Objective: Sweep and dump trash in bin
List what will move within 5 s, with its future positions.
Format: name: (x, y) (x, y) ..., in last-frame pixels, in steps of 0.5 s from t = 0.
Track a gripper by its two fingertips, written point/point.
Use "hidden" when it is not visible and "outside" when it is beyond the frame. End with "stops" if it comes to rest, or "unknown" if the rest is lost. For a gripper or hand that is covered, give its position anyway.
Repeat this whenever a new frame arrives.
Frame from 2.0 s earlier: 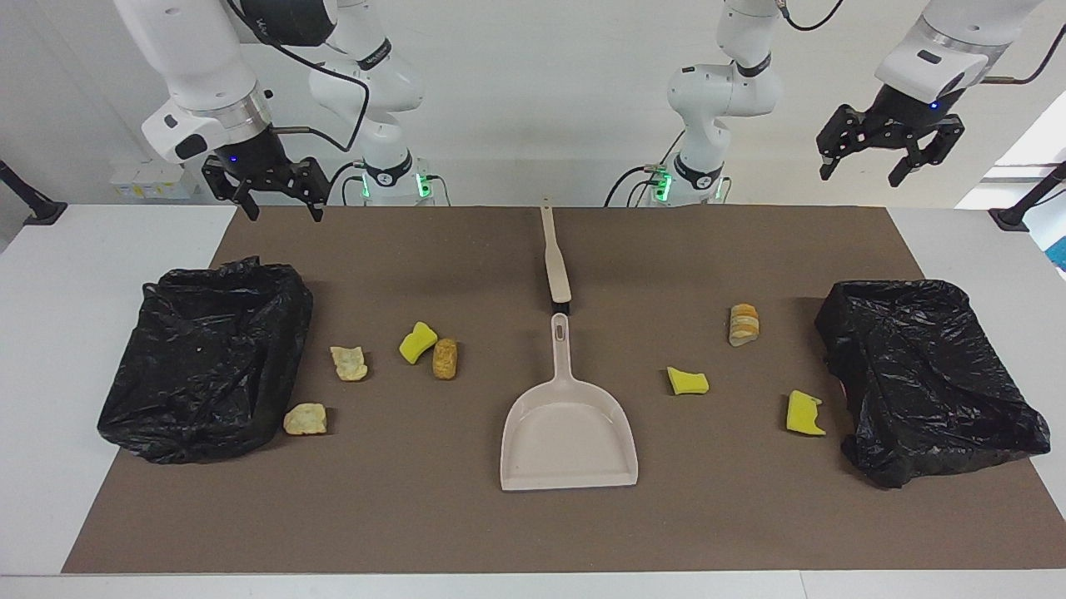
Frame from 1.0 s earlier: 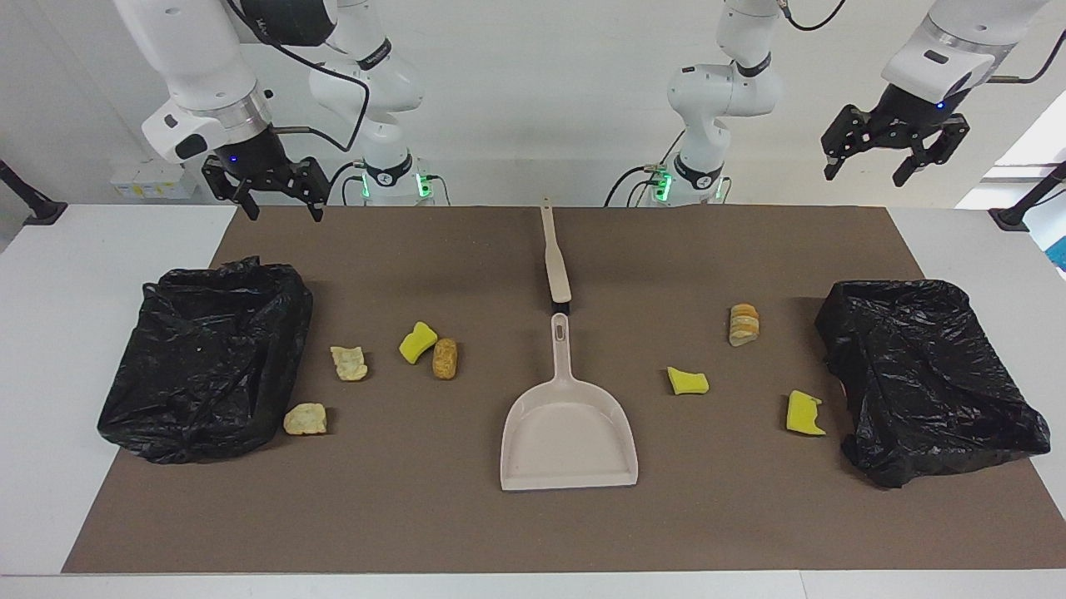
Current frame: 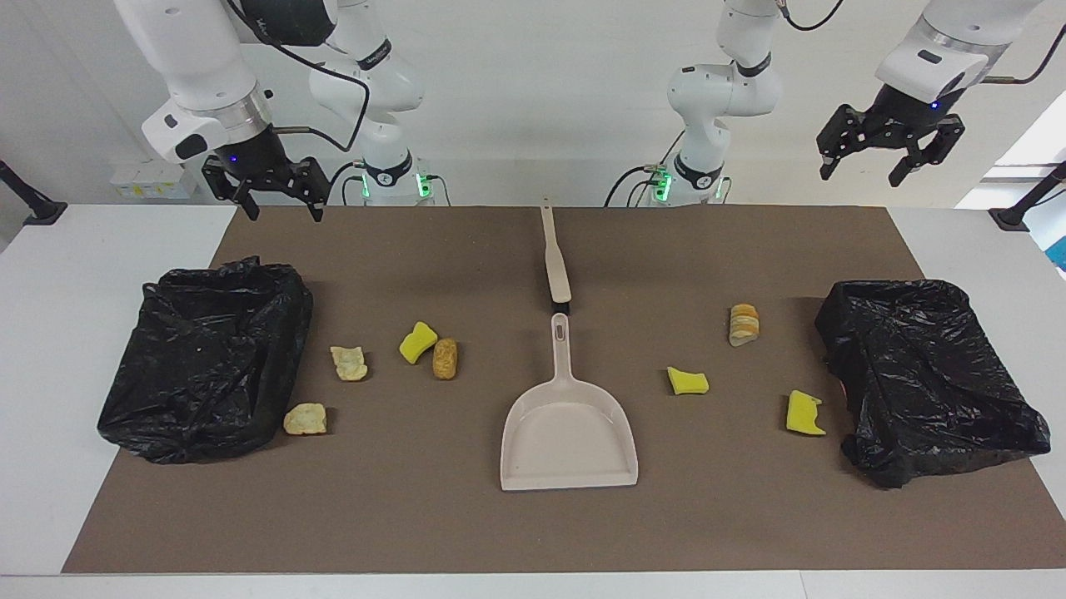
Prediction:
robot's left gripper: (829, 175)/(893, 181) (823, 175)/(887, 181) (811, 174)/(876, 181) (726, 178)/(786, 186) (614, 208)/(665, 213) (548, 238)/(591, 240) (535, 235)/(574, 236) (530, 223)/(564, 224) (533, 222)/(565, 224) (536, 223)/(563, 224) (545, 226)/(556, 226)
robot's right gripper: (257, 216)/(316, 218) (257, 216)/(316, 218) (257, 216)/(316, 218) (257, 216)/(316, 218) (257, 216)/(316, 218) (261, 216)/(320, 217) (298, 239)/(356, 238) (359, 276)/(415, 270) (420, 314)/(473, 308) (464, 353)/(515, 350) (531, 361)/(580, 360)

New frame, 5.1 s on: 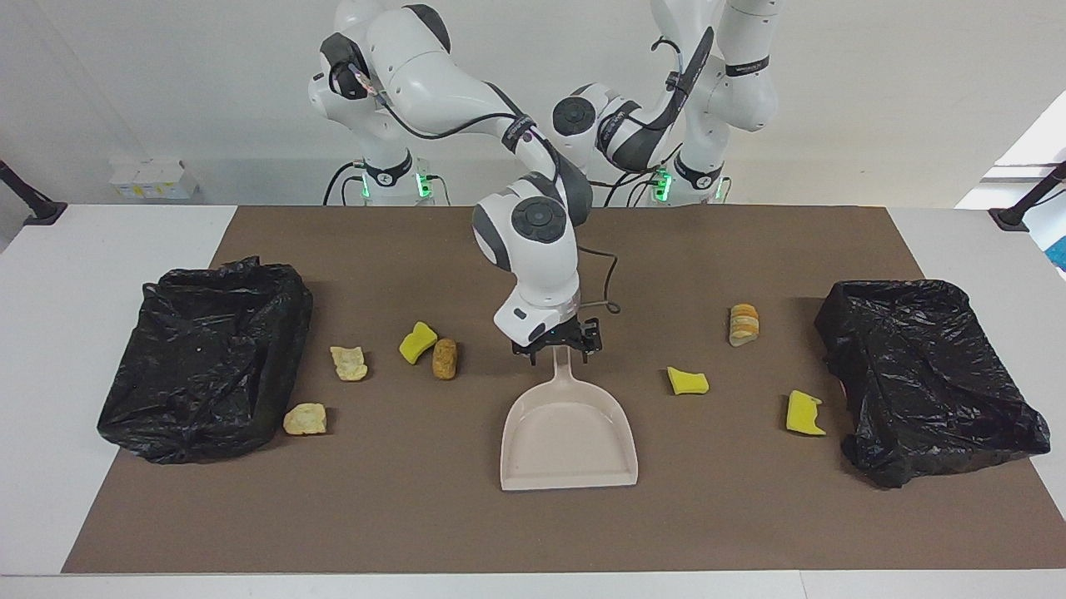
beige dustpan: (568, 426) (568, 426) (568, 426) (568, 425) (569, 409) (560, 386) (540, 368) (538, 357) (545, 356) stops
beige hand brush: (555, 263) (586, 260) (657, 292) (751, 347) (832, 387) (835, 397) (799, 387) (754, 368) (754, 342) (785, 314) (795, 302)
yellow sponge piece: (805, 413) (805, 413) (805, 413) (805, 413) (805, 413) (805, 412) (783, 398) (734, 378) (713, 369) stops
robot's left gripper: (547, 226)/(557, 226) (573, 219)/(584, 218) (632, 245)/(644, 243) (727, 298)/(741, 296) (804, 339)/(818, 336) (808, 345)/(823, 344) (794, 332)/(808, 333) (735, 317)/(748, 319) (743, 281)/(757, 282) (768, 265)/(781, 264) (767, 261)/(778, 258)
robot's right gripper: (534, 362)/(582, 360) (542, 367)/(571, 365) (545, 353)/(572, 351) (547, 347)/(563, 346) (539, 328)/(554, 325) (498, 323)/(511, 314) (463, 331)/(471, 319) (461, 346)/(463, 332) (470, 352)/(471, 339) stops

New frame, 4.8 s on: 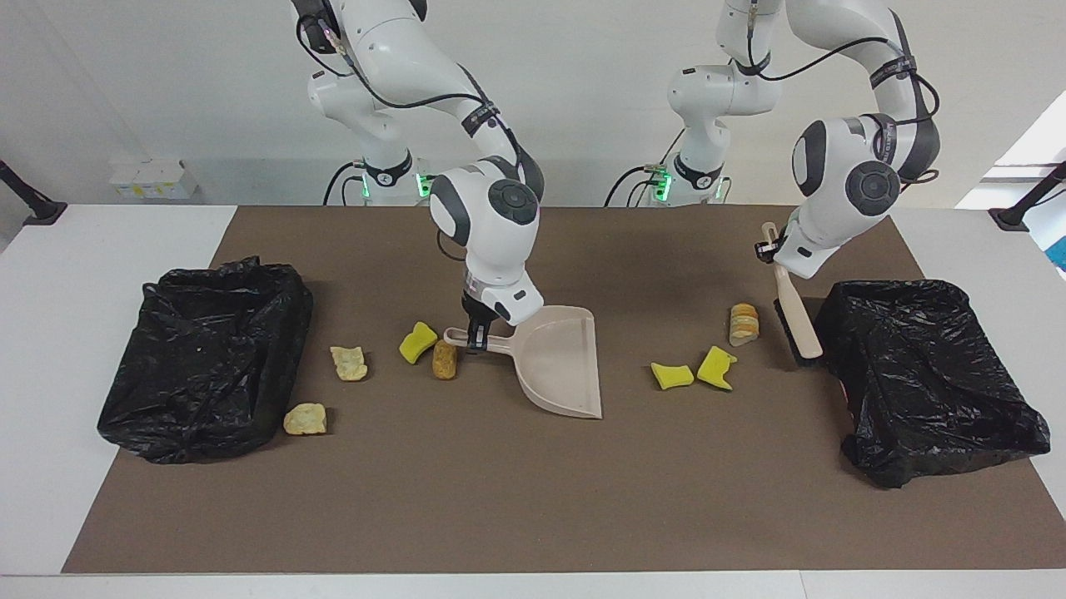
beige dustpan: (550, 356) (550, 356) (550, 356) (550, 356) (550, 356) (552, 355) (559, 353) (559, 354) (558, 356) (531, 357) (480, 348)
beige hand brush: (793, 303) (798, 301) (799, 301) (767, 320) (735, 336) (691, 335) (623, 316) (618, 304) (621, 293) (609, 272) (572, 246)
yellow sponge piece: (716, 368) (716, 368) (716, 368) (714, 371) (706, 376) (668, 375) (593, 358) (581, 358) (577, 359) (550, 361) (499, 350)
yellow sponge piece: (671, 376) (671, 376) (671, 376) (671, 376) (668, 376) (636, 370) (562, 351) (550, 350) (545, 351) (518, 350) (465, 338)
striped bread piece: (743, 324) (743, 324) (743, 324) (729, 331) (708, 338) (666, 339) (601, 327) (584, 325) (573, 323) (549, 321) (503, 306)
robot's left gripper: (769, 260)/(781, 258) (767, 263)/(778, 259) (767, 265)/(778, 261) (742, 275)/(753, 271) (711, 297)/(723, 294) (683, 296)/(694, 295) (613, 275)/(625, 277) (584, 268)/(595, 269) (595, 248)/(607, 246) (588, 229)/(599, 226) (550, 211)/(560, 210)
robot's right gripper: (471, 353)/(473, 339) (472, 353)/(473, 339) (472, 353)/(473, 340) (472, 353)/(473, 340) (472, 353)/(473, 340) (474, 352)/(475, 339) (482, 351)/(483, 338) (482, 351)/(483, 339) (480, 352)/(481, 339) (450, 351)/(453, 338) (385, 339)/(390, 324)

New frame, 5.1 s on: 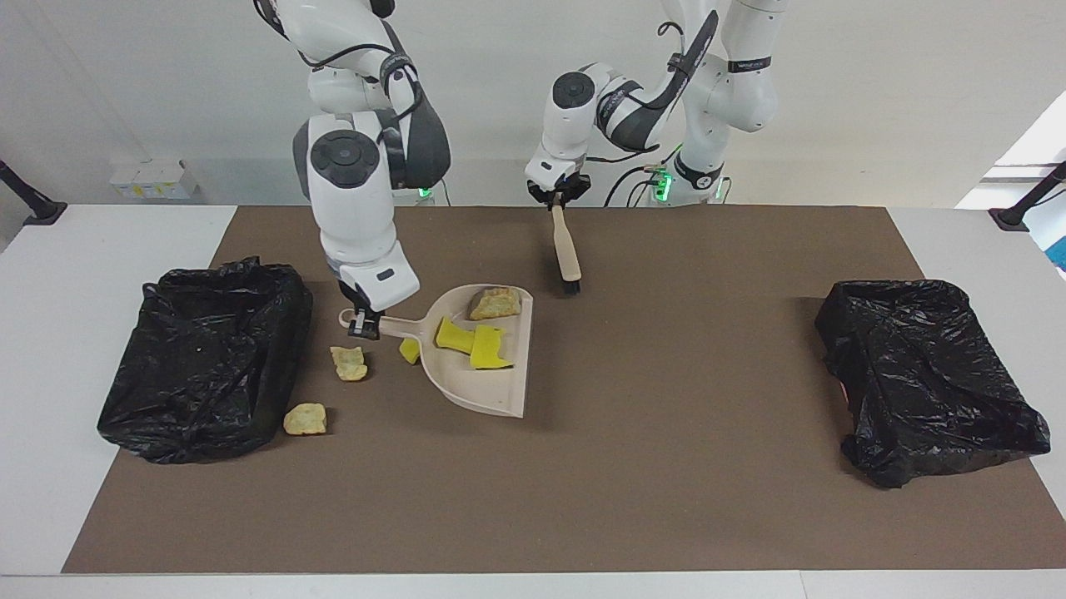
beige dustpan: (470, 346) (390, 338) (290, 316) (186, 302) (158, 307) (142, 313) (135, 306) (132, 291) (159, 282) (217, 290) (265, 307)
yellow sponge piece: (490, 348) (411, 340) (310, 318) (205, 305) (188, 313) (183, 323) (202, 330) (203, 329) (187, 354) stops
yellow sponge piece: (455, 336) (375, 326) (275, 303) (169, 288) (153, 295) (152, 303) (191, 300) (198, 309) stops
striped bread piece: (495, 303) (424, 293) (331, 273) (230, 263) (203, 273) (209, 289) (228, 289) stops
robot's left gripper: (547, 208)/(558, 207) (549, 207)/(559, 207) (548, 214)/(571, 214) (544, 248)/(586, 250) (576, 301)/(626, 302) (696, 271)/(757, 272) (759, 191)/(820, 194) (768, 186)/(829, 188) (790, 197)/(850, 199) stops
robot's right gripper: (372, 337)/(377, 321) (283, 325)/(291, 309) (172, 288)/(183, 273) (43, 262)/(57, 248) (27, 269)/(36, 255) (16, 282)/(22, 267) (26, 264)/(31, 251) (12, 255)/(12, 240) (30, 245)/(33, 231) (110, 241)/(124, 229) (210, 228)/(228, 222)

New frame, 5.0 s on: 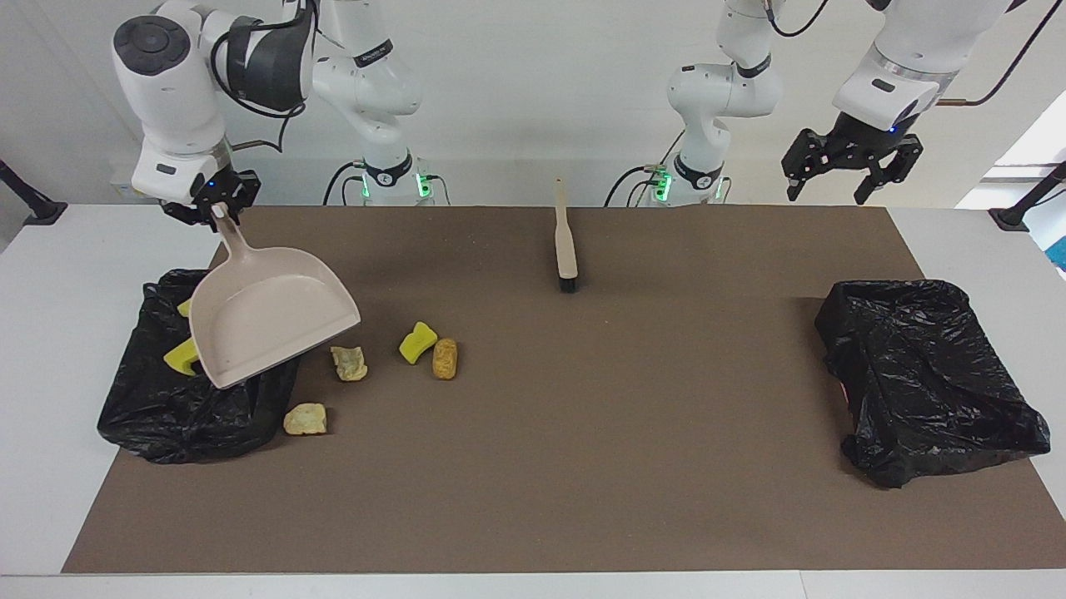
beige dustpan: (266, 308) (345, 319) (448, 345) (522, 368) (573, 394) stops
robot's left gripper: (796, 196)/(858, 199) (795, 196)/(858, 198) (795, 196)/(858, 198) (796, 195)/(858, 198) (796, 195)/(858, 198) (797, 196)/(859, 199) (799, 205)/(863, 208) (777, 259)/(841, 264) (708, 294)/(770, 303) (614, 313)/(667, 319) (569, 329)/(617, 331)
robot's right gripper: (213, 228)/(232, 222) (314, 237)/(332, 233) (419, 265)/(435, 262) (502, 289)/(518, 288) (560, 317)/(574, 316) (556, 315)/(593, 314) (555, 285)/(599, 285) (555, 249)/(596, 250) (560, 207)/(599, 209) (551, 207)/(586, 211) (561, 213)/(571, 214)

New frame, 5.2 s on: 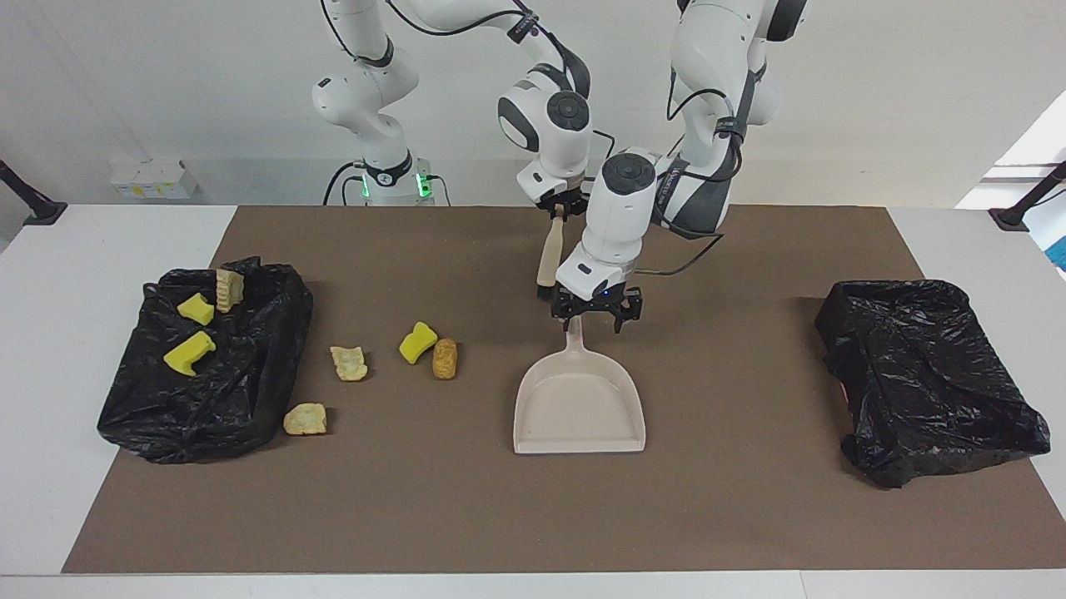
beige dustpan: (578, 396) (578, 396) (578, 396) (576, 399) (585, 383) (588, 355) (585, 341) (579, 333) (575, 325) stops
beige hand brush: (551, 250) (492, 266) (408, 302) (321, 353) (310, 388) (375, 378) (399, 360) (297, 388) (293, 404) (325, 395) (396, 364)
pale bread chunk: (305, 419) (305, 419) (305, 419) (305, 419) (311, 417) (323, 410) (304, 420) (308, 417) (308, 415) (308, 410) (333, 403)
pale bread chunk: (348, 363) (348, 363) (348, 363) (348, 363) (350, 361) (356, 354) (360, 354) (360, 354) (360, 354) (362, 353) (376, 341)
robot's left gripper: (567, 329)/(614, 330) (564, 329)/(610, 330) (550, 331)/(594, 334) (570, 339)/(585, 340) (599, 319)/(614, 323) (631, 306)/(641, 316) (633, 304)/(640, 316) (626, 298)/(632, 310) (623, 291)/(629, 303) stops
robot's right gripper: (554, 217)/(565, 219) (500, 227)/(512, 230) (414, 258)/(426, 262) (312, 308)/(326, 309) (288, 345)/(302, 345) (372, 333)/(385, 331) (392, 312)/(405, 310) (283, 338)/(298, 339) (289, 355)/(303, 355) (318, 349)/(332, 349) (387, 317)/(400, 316)

